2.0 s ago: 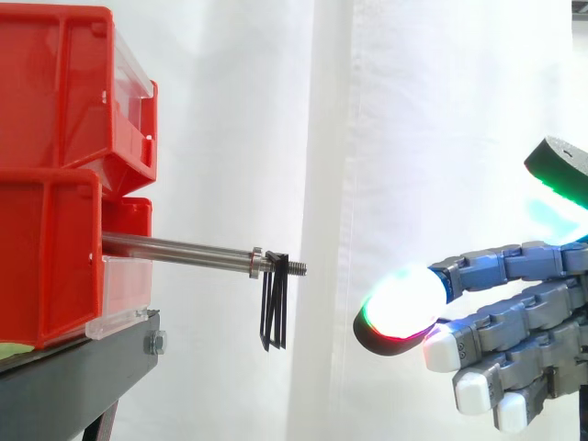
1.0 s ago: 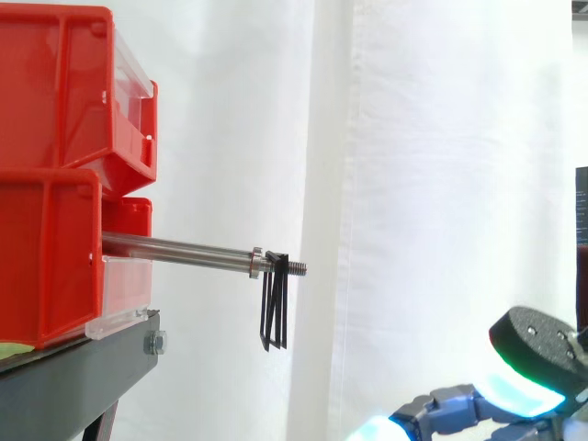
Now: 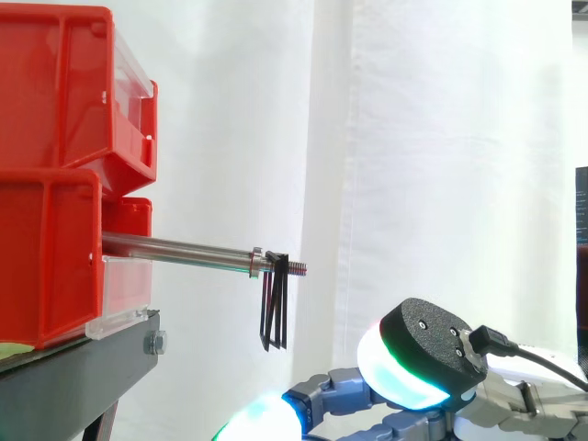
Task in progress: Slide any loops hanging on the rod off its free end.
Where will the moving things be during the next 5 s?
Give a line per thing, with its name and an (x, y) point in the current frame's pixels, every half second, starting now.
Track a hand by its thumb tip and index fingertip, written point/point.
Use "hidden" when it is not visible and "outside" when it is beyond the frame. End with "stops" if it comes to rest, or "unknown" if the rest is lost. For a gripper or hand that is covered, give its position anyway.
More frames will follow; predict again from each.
five-fingered robot hand: (372, 367)/(248, 439) (331, 409)/(223, 439) (305, 363)/(193, 418) (301, 347)/(194, 401) (297, 331)/(196, 385) (291, 325)/(203, 374) (287, 327)/(213, 370) (287, 320)/(215, 363) (294, 321)/(222, 362) (300, 314)/(229, 354) (295, 303)/(229, 343)

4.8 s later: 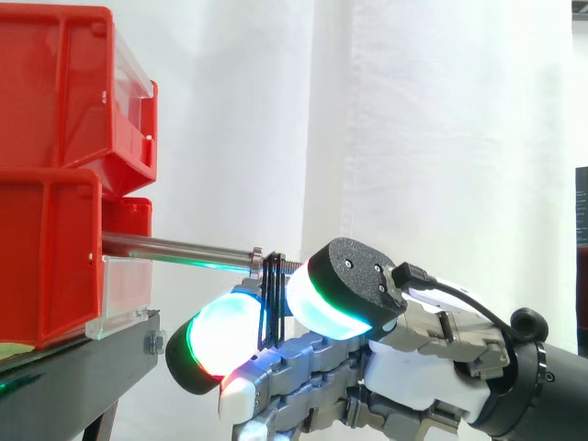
black rectangular loop: (268, 301) (269, 301) (270, 301) (270, 301) (271, 295) (270, 284) (278, 292) (292, 303) (305, 297) (361, 286) (405, 276)
black rectangular loop: (277, 300) (277, 300) (277, 300) (279, 300) (279, 293) (275, 281) (282, 289) (296, 300) (308, 294) (363, 283) (410, 272)
five-fingered robot hand: (297, 300)/(228, 342) (293, 308)/(231, 345) (290, 318)/(236, 349) (287, 330)/(241, 352) (286, 327)/(244, 346) (288, 307)/(249, 332) (298, 313)/(263, 344) (315, 321)/(283, 357) (335, 307)/(304, 342) (391, 289)/(363, 322) (431, 284)/(403, 310)

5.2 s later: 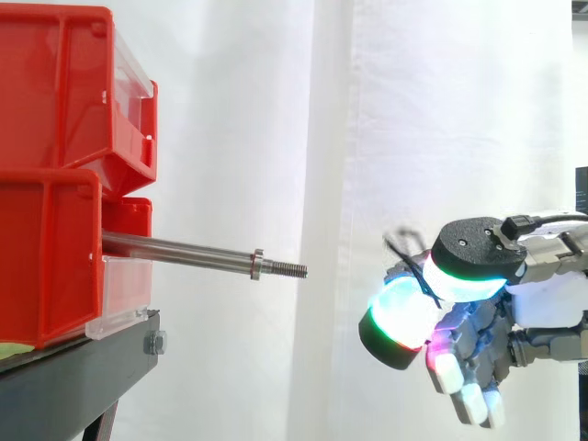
black rectangular loop: (413, 274) (395, 267) (399, 265) (399, 257) (397, 243) (399, 226) (399, 209) (395, 193) (396, 198) (398, 195) (396, 189)
black rectangular loop: (420, 267) (409, 245) (406, 252) (404, 251) (398, 229) (402, 208) (404, 191) (398, 172) (396, 186) stops
five-fingered robot hand: (436, 285)/(407, 308) (427, 269)/(400, 291) (423, 263)/(400, 289) (415, 243)/(400, 279) (411, 226)/(397, 264) (417, 220)/(393, 244) (414, 203)/(390, 226) (404, 176)/(388, 211) (406, 186)/(388, 216) (413, 188)/(389, 212) (406, 178)/(392, 206)

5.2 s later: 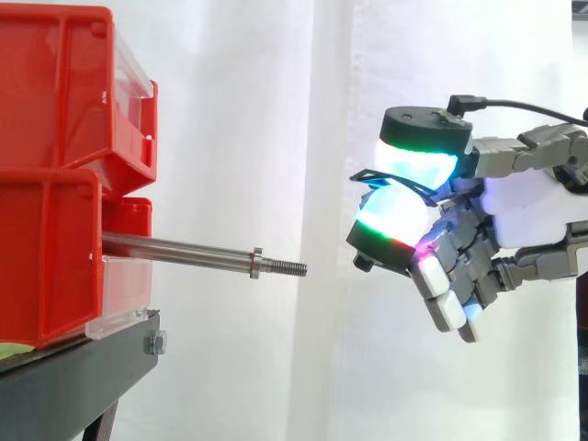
black rectangular loop: (394, 187) (396, 185) (397, 183) (398, 193) (402, 224) (405, 236) (406, 236) (410, 229) (416, 234) (418, 235) (424, 243)
black rectangular loop: (398, 184) (399, 181) (402, 178) (402, 187) (405, 215) (407, 225) (407, 223) (410, 225) (418, 230) (420, 231) (424, 237)
five-fingered robot hand: (400, 172)/(393, 205) (417, 184)/(389, 201) (426, 192)/(388, 194) (422, 195)/(388, 203) (424, 219)/(395, 230) (424, 225)/(397, 241) (416, 215)/(396, 242) (404, 201)/(399, 245) (417, 222)/(407, 251) (430, 228)/(408, 252) (434, 231)/(408, 252)

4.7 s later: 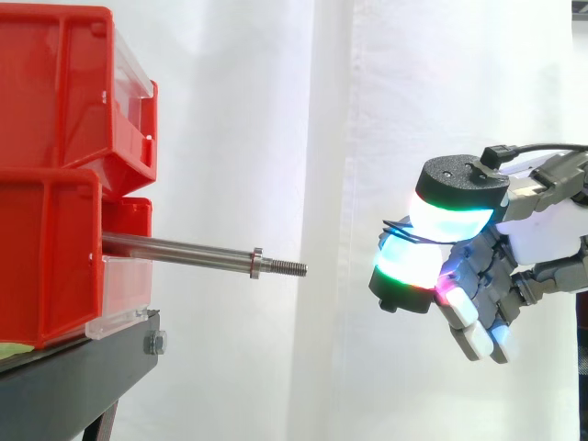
black rectangular loop: (419, 235) (428, 249) (433, 260) (433, 264) (431, 265) hidden hidden hidden hidden hidden hidden
black rectangular loop: (420, 232) (427, 240) (432, 245) (432, 245) (432, 244) (437, 246) (441, 248) (437, 243) (431, 239) (431, 239) (442, 250)
five-fingered robot hand: (432, 228)/(409, 253) (435, 232)/(408, 252) (431, 229)/(407, 251) (421, 219)/(408, 250) (418, 215)/(408, 247) (419, 218)/(409, 249) (421, 222)/(411, 254) (417, 217)/(408, 248) (419, 215)/(403, 240) (424, 215)/(403, 237) (433, 224)/(413, 248)

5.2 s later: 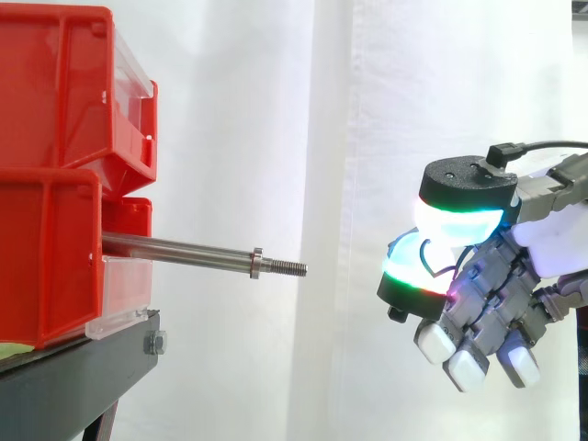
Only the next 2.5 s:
black rectangular loop: (447, 257) (448, 258) (443, 248) (438, 238) (434, 230) (434, 230)
five-fingered robot hand: (438, 232)/(419, 255) (438, 232)/(421, 257) (431, 219)/(416, 249) (423, 207)/(410, 239) (417, 197)/(405, 230) (417, 197)/(405, 230)

